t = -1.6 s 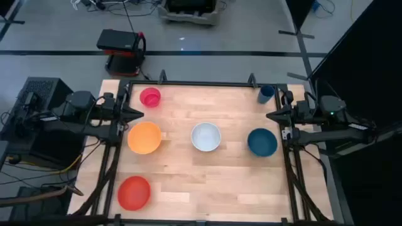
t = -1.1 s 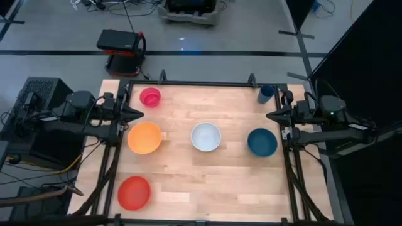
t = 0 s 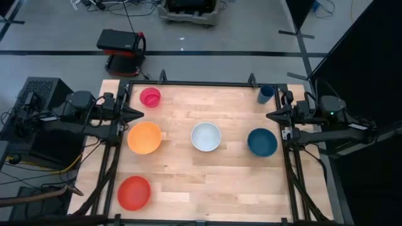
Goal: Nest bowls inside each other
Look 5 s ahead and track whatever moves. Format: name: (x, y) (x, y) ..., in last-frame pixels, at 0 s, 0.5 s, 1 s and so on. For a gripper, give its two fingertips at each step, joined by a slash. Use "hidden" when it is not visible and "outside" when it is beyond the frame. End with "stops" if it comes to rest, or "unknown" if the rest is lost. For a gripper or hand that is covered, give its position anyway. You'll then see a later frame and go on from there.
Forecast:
robot's left gripper: (145, 115)/(145, 115) (145, 115)/(145, 115) (145, 115)/(145, 115) (144, 113)/(144, 114) (145, 111)/(145, 111) (154, 107)/(154, 107) (164, 108)/(164, 108) (169, 112)/(169, 114) (154, 136)/(153, 145) (135, 151)/(131, 162) (135, 164)/(132, 176)

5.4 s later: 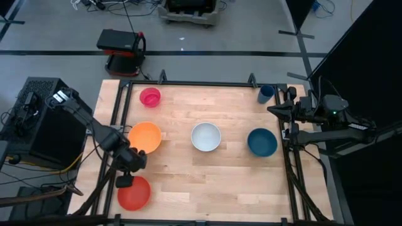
red bowl: (134, 193) (134, 192) (133, 192) (134, 184) (137, 164) (138, 151) (138, 143) (138, 134) (142, 135) stops
robot's left gripper: (133, 172)/(131, 185) (134, 172)/(133, 183) (135, 174)/(134, 181) (136, 175)/(136, 176) (137, 160)/(137, 160) (131, 137)/(131, 137) (128, 130)/(128, 130) stops

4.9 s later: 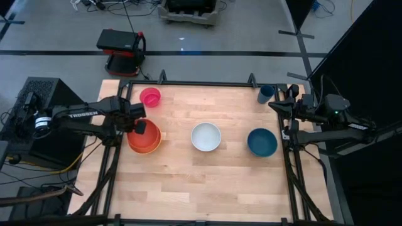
robot's left gripper: (129, 132)/(129, 132) (129, 132)/(129, 132) (130, 133)/(130, 133) (129, 132)/(131, 133) (129, 132)/(135, 134) (164, 115)/(168, 117) (186, 105)/(188, 109) (184, 109)/(187, 115) (183, 109)/(186, 115) (163, 124)/(167, 131) (152, 134)/(156, 142)
robot's right gripper: (268, 104)/(268, 104) (268, 104)/(268, 104) (268, 104)/(268, 104) (268, 104)/(268, 104) (268, 104)/(268, 104) (268, 104)/(268, 104) (266, 106)/(266, 106) (257, 115)/(257, 115) (260, 124)/(260, 124) stops

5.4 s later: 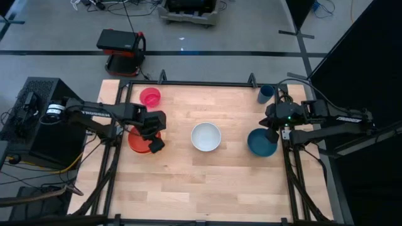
red bowl: (144, 137) (143, 137) (144, 136) (148, 137) (155, 138) (163, 140) stops
orange bowl: (144, 138) (144, 137) (144, 137) (148, 138) (156, 139) (164, 141) stops
robot's left gripper: (156, 141)/(161, 149) (156, 146)/(160, 155) (157, 146)/(161, 154) (158, 148)/(159, 151) (162, 151)/(162, 151) (172, 154)/(172, 154) (178, 147)/(178, 147) (184, 135)/(184, 136) (189, 114)/(191, 118) (185, 104)/(188, 111) (184, 103)/(188, 110)
robot's right gripper: (260, 123)/(260, 123) (260, 123)/(260, 123) (260, 123)/(260, 123) (260, 123)/(260, 123) (260, 123)/(260, 123) (259, 123)/(259, 123) (260, 123)/(260, 123) (261, 123)/(261, 123) (264, 127)/(265, 126) (263, 134)/(266, 127) (264, 135)/(267, 128)

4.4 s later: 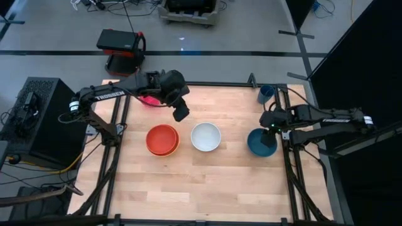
dark teal bowl: (262, 143) (262, 143) (262, 143) (262, 143) (260, 144) (253, 138) (249, 121) (254, 103) (250, 106) (247, 106) (247, 104)
robot's left gripper: (186, 106)/(189, 113) (184, 103)/(188, 110) (185, 103)/(188, 111) (185, 104)/(188, 111) (185, 104)/(188, 111) (185, 104)/(188, 111) (191, 100)/(195, 106) (194, 97)/(198, 103) (193, 97)/(197, 104) stops
robot's right gripper: (263, 133)/(266, 127) (264, 135)/(267, 128) (264, 134)/(268, 129) (264, 135)/(268, 130) (265, 134)/(266, 132) (264, 132)/(264, 132) (252, 112)/(252, 112) (247, 105)/(247, 105) (248, 112)/(251, 108) (245, 122)/(250, 115) (241, 123)/(245, 116)

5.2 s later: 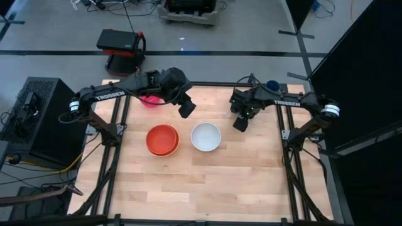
dark teal bowl: (247, 104) (247, 101) (249, 100) (249, 99) (249, 99) (248, 102) (240, 112) (233, 121) (225, 132) (219, 146) (213, 148)
robot's left gripper: (190, 99)/(195, 106) (190, 99)/(195, 106) (190, 99)/(195, 106) (190, 99)/(194, 106) (190, 99)/(194, 106) (190, 99)/(194, 106) (190, 100)/(194, 106) (189, 102)/(192, 109) (194, 105)/(195, 113) (200, 119)/(197, 127) (202, 127)/(197, 135)
robot's right gripper: (240, 124)/(244, 117) (240, 120)/(244, 114) (238, 115)/(242, 108) (241, 112)/(245, 105) (242, 114)/(245, 107) (241, 113)/(242, 110) (236, 110)/(236, 109) (232, 119)/(232, 119) (233, 144)/(233, 144) (229, 153)/(229, 153) (226, 158)/(226, 158)

